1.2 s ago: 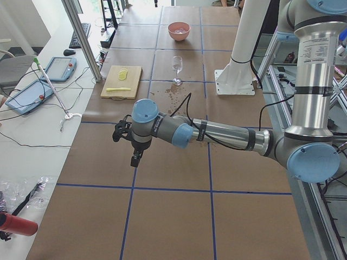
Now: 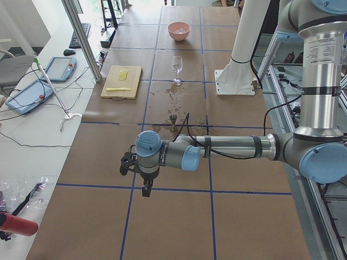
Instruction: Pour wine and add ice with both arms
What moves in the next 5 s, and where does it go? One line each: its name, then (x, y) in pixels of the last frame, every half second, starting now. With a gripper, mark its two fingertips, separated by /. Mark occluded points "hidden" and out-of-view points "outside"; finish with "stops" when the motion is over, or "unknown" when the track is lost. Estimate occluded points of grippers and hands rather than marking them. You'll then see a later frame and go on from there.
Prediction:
robot's left gripper: (148, 193)/(153, 174) (149, 193)/(153, 174) (151, 191)/(154, 172) (152, 188)/(155, 169) (152, 189)/(155, 170) (152, 189)/(156, 170) (152, 190)/(156, 170) (152, 189)/(156, 170) (150, 188)/(154, 169) (141, 187)/(146, 167) (138, 185)/(143, 165)

